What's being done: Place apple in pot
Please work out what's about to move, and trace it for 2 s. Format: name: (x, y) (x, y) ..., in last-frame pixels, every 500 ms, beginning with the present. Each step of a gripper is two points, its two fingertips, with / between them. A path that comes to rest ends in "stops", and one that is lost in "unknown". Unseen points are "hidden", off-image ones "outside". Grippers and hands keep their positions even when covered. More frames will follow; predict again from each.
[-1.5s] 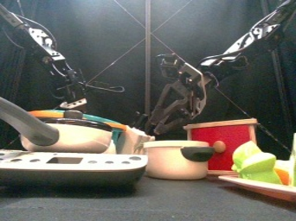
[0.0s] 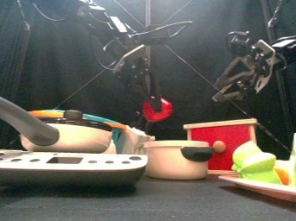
red toy apple: (157, 110) (160, 124) (166, 129) (172, 129) (171, 134)
left gripper: (159, 111)/(151, 110) (162, 127)/(153, 123) (169, 134)/(159, 128) (174, 132)/(165, 126) (175, 133)/(153, 133)

